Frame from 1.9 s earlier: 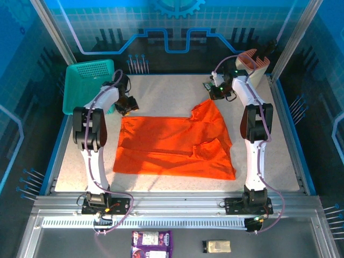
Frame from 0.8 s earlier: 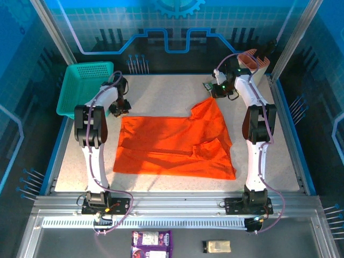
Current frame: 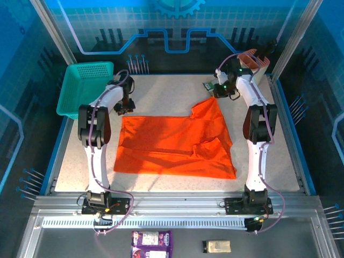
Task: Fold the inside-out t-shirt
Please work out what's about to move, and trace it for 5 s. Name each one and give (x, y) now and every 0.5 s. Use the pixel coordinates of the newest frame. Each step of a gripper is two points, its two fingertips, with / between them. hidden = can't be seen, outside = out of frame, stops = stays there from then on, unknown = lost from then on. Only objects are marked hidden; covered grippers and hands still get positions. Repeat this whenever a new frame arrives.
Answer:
orange t-shirt: (178, 142) (180, 141) (180, 137) (181, 133) (179, 137) (179, 144) (180, 145) (180, 145) (180, 146) (178, 145) (177, 144)
robot's left gripper: (122, 114)/(127, 113) (122, 117)/(127, 116) (123, 117)/(124, 117) (125, 107)/(126, 107) (121, 114)/(121, 114) (118, 129)/(118, 129) (117, 142)/(120, 141) (121, 131)/(125, 129) (129, 141)/(131, 141) (134, 134)/(136, 133) (136, 147)/(138, 147)
robot's right gripper: (214, 96)/(215, 96) (217, 96)/(218, 96) (217, 96)/(218, 96) (220, 88)/(220, 88) (227, 105)/(227, 105) (231, 132)/(231, 132) (231, 147)/(232, 147) (219, 139)/(226, 141) (197, 148)/(206, 150) (218, 128)/(228, 133) (218, 122)/(224, 129)

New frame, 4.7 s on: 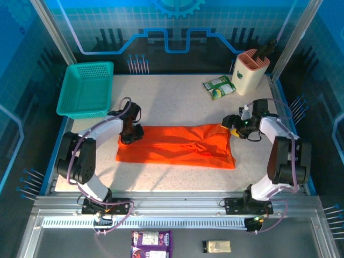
orange t-shirt: (177, 145) (177, 144) (177, 143) (177, 142) (177, 142) (177, 142) (177, 142) (174, 141) (169, 138) (164, 136) (163, 133)
robot's left gripper: (137, 139)/(139, 139) (136, 146)/(137, 146) (131, 135)/(132, 135) (129, 136)/(130, 135) (132, 131)/(134, 130) (133, 142)/(134, 141) (133, 142)/(134, 142) (133, 140)/(135, 139) (136, 147)/(137, 146) (138, 163)/(139, 162) (157, 167)/(159, 166)
robot's right gripper: (221, 125)/(230, 132) (220, 118)/(224, 123) (222, 121)/(223, 122) (228, 120)/(229, 121) (220, 118)/(224, 120) (194, 146)/(200, 144) (198, 145)/(198, 145) (193, 144)/(199, 143) (196, 140)/(203, 142) (176, 118)/(181, 118) (167, 100)/(173, 101)

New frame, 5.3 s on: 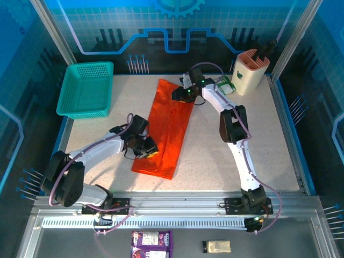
orange t-shirt: (164, 130) (164, 130) (172, 131) stops
robot's left gripper: (155, 154)/(157, 152) (143, 160)/(144, 159) (155, 164)/(156, 164) (149, 158)/(150, 157) (143, 153)/(145, 152) (142, 154)/(144, 153) (143, 155)/(144, 154) (153, 165)/(154, 164) (150, 175)/(151, 174) (152, 171)/(153, 171) (159, 156)/(159, 156)
robot's right gripper: (172, 100)/(178, 101) (166, 102)/(172, 105) (174, 97)/(179, 100) (176, 117)/(181, 119) (173, 177)/(179, 178) (169, 175)/(171, 175) (164, 175)/(164, 175) (168, 175)/(169, 175) (173, 176)/(178, 176) (179, 175)/(186, 177) (182, 155)/(188, 157)

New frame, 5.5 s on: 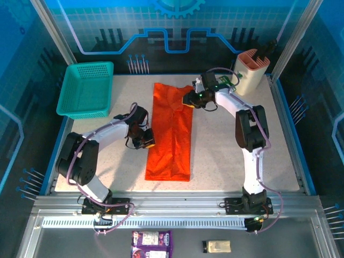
robot's left gripper: (152, 145)/(153, 145) (154, 149)/(155, 148) (154, 152)/(155, 151) (155, 152)/(156, 151) (155, 151)/(156, 151) (155, 150)/(156, 149) (156, 160)/(157, 160) (157, 165)/(158, 164) (152, 164)/(154, 163) (171, 176)/(172, 176) (173, 177)/(174, 177)
robot's right gripper: (183, 103)/(187, 105) (184, 98)/(188, 100) (184, 95)/(186, 96) (186, 92)/(186, 92) (189, 89)/(189, 89) (189, 88)/(192, 89) (173, 97)/(176, 98) (177, 104)/(181, 105) (176, 121)/(180, 121) (195, 173)/(200, 173) (194, 180)/(200, 181)

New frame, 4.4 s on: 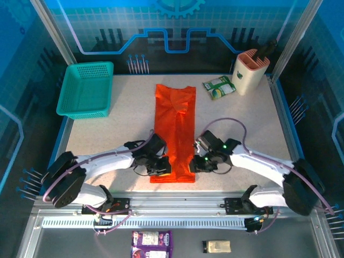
orange t-shirt: (174, 135) (174, 135) (174, 135) (174, 135) (174, 135) (175, 139) (176, 144) (178, 148) (180, 143) (180, 132) (180, 121)
robot's left gripper: (169, 173)/(170, 173) (173, 179)/(174, 179) (159, 172)/(160, 171) (147, 182)/(152, 181) (148, 182)/(153, 181) (150, 182)/(150, 182) (151, 183)/(151, 183) (150, 191)/(150, 191) (154, 149)/(154, 149) (161, 109)/(161, 109) (162, 98)/(163, 98)
robot's right gripper: (191, 170)/(196, 170) (196, 180)/(201, 181) (191, 181)/(197, 181) (194, 182)/(195, 182) (193, 182)/(194, 182) (194, 182)/(194, 182) (196, 185)/(197, 185) (204, 199)/(204, 199) (205, 153)/(205, 153) (203, 117)/(203, 117) (194, 97)/(196, 97)

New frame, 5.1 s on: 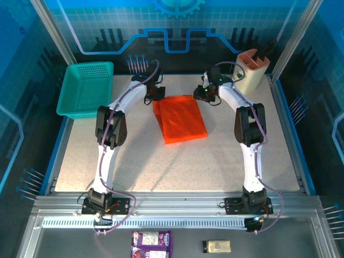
orange t-shirt: (181, 118) (173, 118) (172, 121) (171, 124) (170, 127) (170, 127) (170, 127) (175, 130) (179, 133) stops
robot's left gripper: (159, 98)/(160, 98) (147, 103)/(147, 103) (142, 125)/(142, 124) (148, 147)/(153, 144) (149, 144)/(153, 141) (158, 143)/(160, 141) (161, 139)/(161, 139) (158, 152)/(159, 151) (154, 154)/(155, 154) (169, 126)/(169, 126) (159, 130)/(159, 130)
robot's right gripper: (194, 97)/(199, 98) (183, 104)/(188, 106) (180, 132)/(185, 134) (199, 126)/(205, 128) (193, 132)/(201, 133) (202, 134)/(203, 134) (200, 131)/(203, 130) (195, 135)/(197, 135) (203, 149)/(204, 149) (196, 135)/(198, 136) (203, 136)/(206, 137)

